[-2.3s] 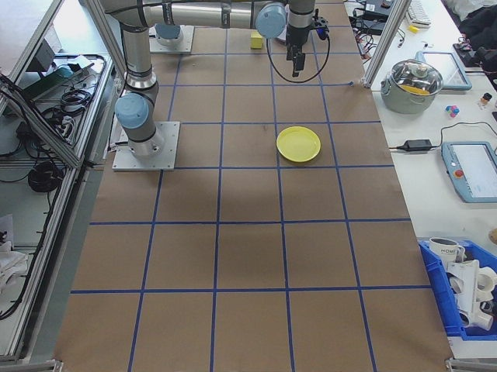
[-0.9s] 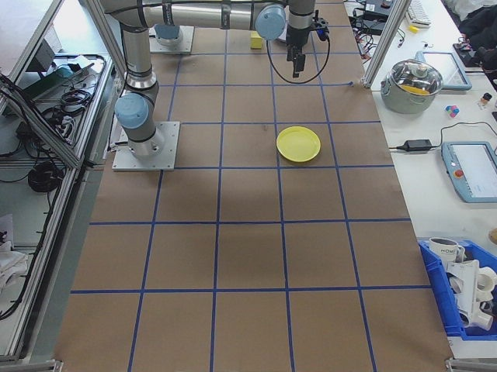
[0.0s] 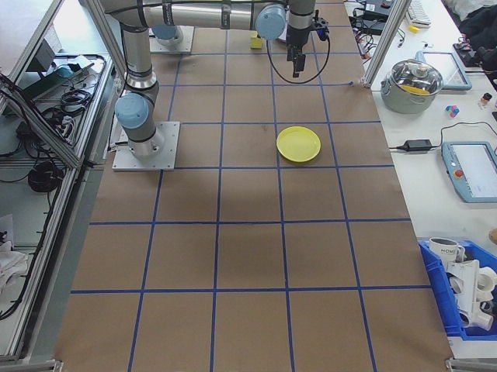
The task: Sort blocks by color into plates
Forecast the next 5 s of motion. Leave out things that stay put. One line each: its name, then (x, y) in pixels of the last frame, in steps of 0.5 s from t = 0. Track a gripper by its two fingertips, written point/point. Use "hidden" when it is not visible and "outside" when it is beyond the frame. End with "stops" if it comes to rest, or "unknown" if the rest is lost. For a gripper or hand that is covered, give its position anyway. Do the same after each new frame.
yellow block: (256, 40) (256, 40) (256, 40) (255, 43) (253, 45) (252, 49) (251, 63) (250, 78) (249, 91) stops
left gripper: (259, 37)/(259, 29) (257, 39)/(258, 31) (256, 40)/(256, 33) (255, 44)/(256, 37) (254, 48)/(255, 41) (253, 53)/(254, 46) (252, 63)/(254, 56) (252, 74)/(253, 66) (251, 83)/(253, 75) outside outside
right gripper: (296, 77)/(301, 71) (296, 78)/(300, 72) (295, 78)/(300, 72) (296, 78)/(300, 72) (296, 78)/(301, 72) (297, 78)/(301, 71) (297, 78)/(302, 72) (297, 79)/(302, 72) (297, 79)/(301, 73) (291, 82)/(295, 76) (285, 85)/(289, 78)

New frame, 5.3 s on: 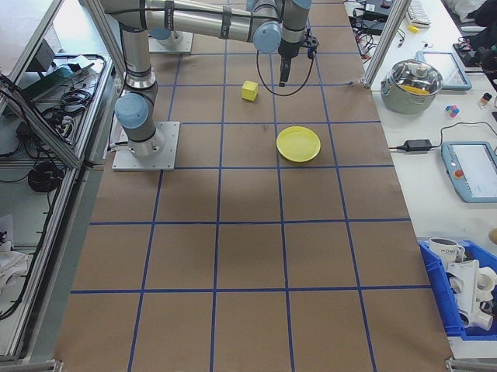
yellow block: (249, 91) (249, 91) (249, 91) (249, 91) (249, 91) (250, 90) (251, 89) (265, 97) (282, 108) (297, 118) (301, 130)
right gripper: (281, 87)/(286, 80) (269, 85)/(272, 78) (264, 89)/(267, 81) (259, 92)/(262, 85) (255, 95)/(257, 88) (253, 94)/(256, 86) (251, 92)/(254, 85) (266, 101)/(269, 94) (283, 111)/(286, 104) (299, 121)/(302, 114) (303, 131)/(306, 124)

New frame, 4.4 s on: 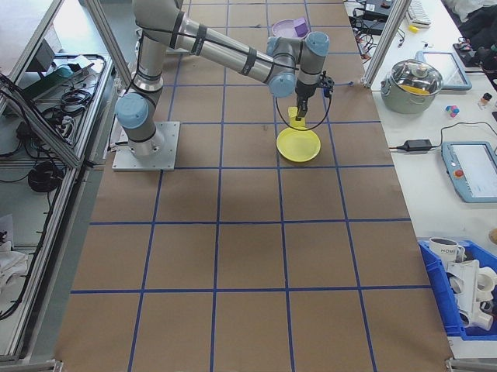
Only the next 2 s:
yellow block: (297, 117) (300, 128) (304, 139) stops
right gripper: (299, 120)/(302, 113) (302, 130)/(305, 123) (305, 139)/(308, 131) (290, 107)/(292, 100) (275, 76)/(276, 69)

